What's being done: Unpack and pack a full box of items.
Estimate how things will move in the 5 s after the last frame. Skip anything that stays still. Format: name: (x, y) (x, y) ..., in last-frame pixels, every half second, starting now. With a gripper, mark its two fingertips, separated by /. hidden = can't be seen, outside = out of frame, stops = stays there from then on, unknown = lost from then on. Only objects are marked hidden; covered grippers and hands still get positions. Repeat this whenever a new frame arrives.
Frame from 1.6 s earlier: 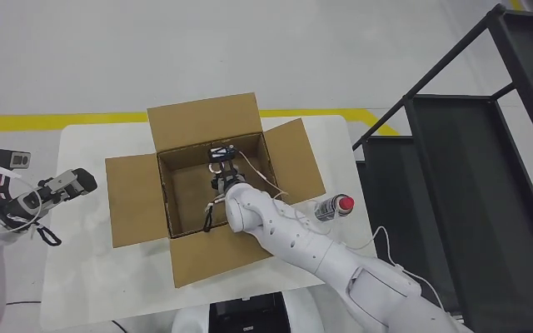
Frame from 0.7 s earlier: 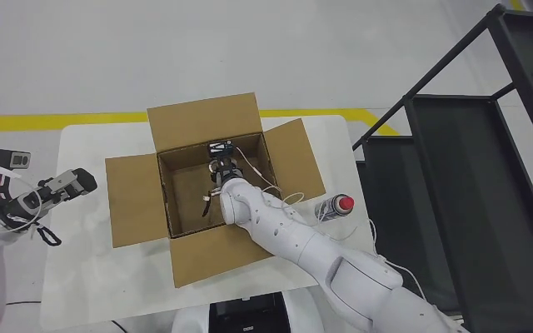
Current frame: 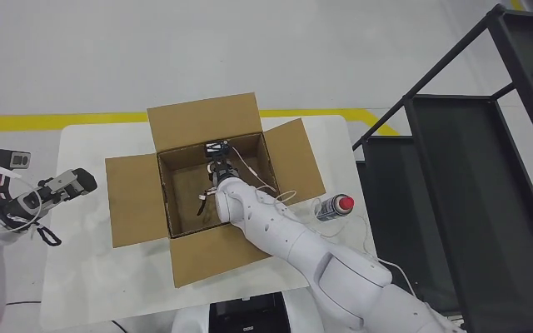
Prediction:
white tape roll: (214, 167) (209, 163) (203, 159) (213, 176) (227, 199) (257, 211) (272, 216) (272, 216) (324, 224) (338, 236) (348, 244)
robot's right gripper: (216, 167)/(223, 166) (216, 164)/(217, 163) (207, 157)/(208, 157) (216, 164)/(217, 164) (236, 189)/(237, 189) (261, 208)/(262, 207) (276, 212)/(277, 212) (276, 212)/(277, 212) (327, 221)/(328, 221) (338, 245)/(339, 245) (353, 242)/(354, 242)

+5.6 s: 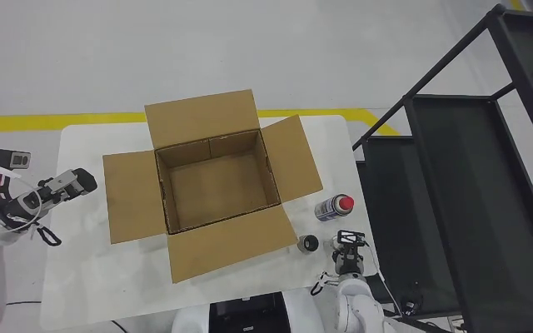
robot's right gripper: (343, 242)/(344, 242) (340, 245)/(342, 245) (326, 237)/(368, 246) (333, 236)/(377, 244) (329, 246)/(372, 254) (330, 250)/(368, 261) (333, 245)/(365, 257) (334, 246)/(360, 257) (334, 243)/(349, 249) (346, 240)/(346, 241) (338, 243)/(338, 243)

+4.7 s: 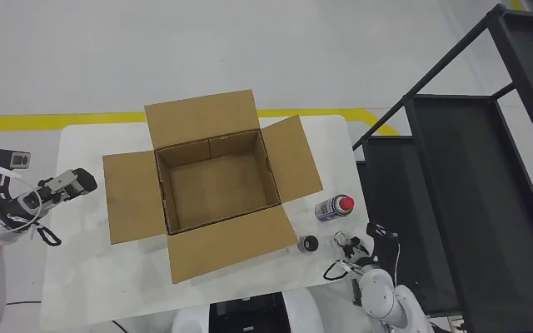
white tape roll: (341, 239) (331, 245) (321, 215) (253, 200) (236, 187) (234, 186) hidden (260, 196) stops
robot's right gripper: (346, 239)/(347, 240) (336, 243)/(336, 244) (326, 214)/(326, 214) (259, 197)/(260, 197) (244, 185)/(244, 185) (241, 184)/(242, 184) (207, 189)/(255, 185) (255, 226)/(298, 208) (300, 255)/(339, 241) (291, 257)/(333, 247) (289, 243)/(330, 240)

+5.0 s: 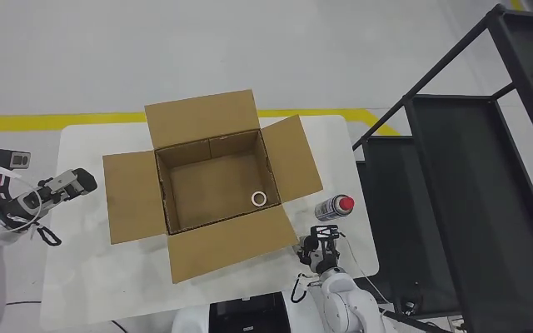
dark tape roll: (308, 243) (309, 243) (313, 238) (318, 225) (303, 211) (257, 196) (234, 191) (232, 188) (228, 180) (217, 170) (209, 176)
robot's right gripper: (289, 243)/(330, 240) (299, 238)/(321, 237) (306, 233)/(323, 232) (311, 231)/(329, 229) (302, 198)/(319, 194) (252, 194)/(271, 187) (226, 186)/(244, 179) (224, 183)/(242, 176) (222, 176)/(239, 168) (199, 174)/(214, 165) (199, 176)/(213, 165)

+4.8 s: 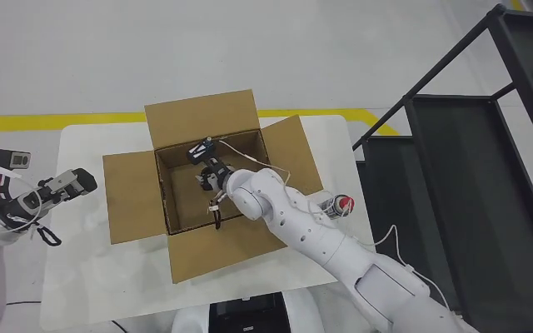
robot's right gripper: (198, 177)/(212, 167) (201, 176)/(214, 165) (196, 186)/(222, 161) (178, 184)/(216, 152) (221, 181)/(263, 142) (271, 209)/(316, 178) (275, 211)/(320, 181) (316, 197)/(361, 181) (321, 219)/(362, 204) (317, 218)/(358, 208) (314, 210)/(354, 202)

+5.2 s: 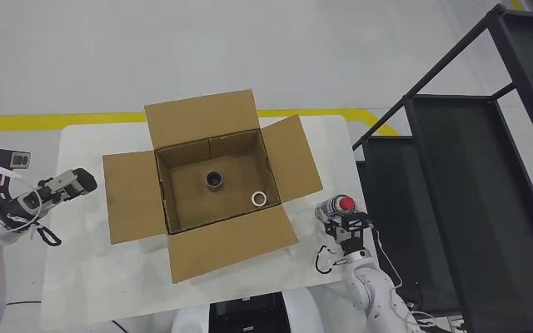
blue spray can with red cap: (334, 207) (333, 198) (331, 188) (330, 179) (278, 178) (244, 178) (238, 179) (209, 182) (181, 185) (183, 190) (184, 189)
robot's right gripper: (315, 210)/(352, 203) (325, 200)/(346, 196) (359, 180)/(387, 175) (314, 181)/(340, 168) (240, 186)/(264, 174) (224, 184)/(249, 170) (223, 185)/(248, 171) (204, 179)/(228, 162) (168, 192)/(189, 173) (172, 199)/(193, 181) (151, 195)/(192, 160)

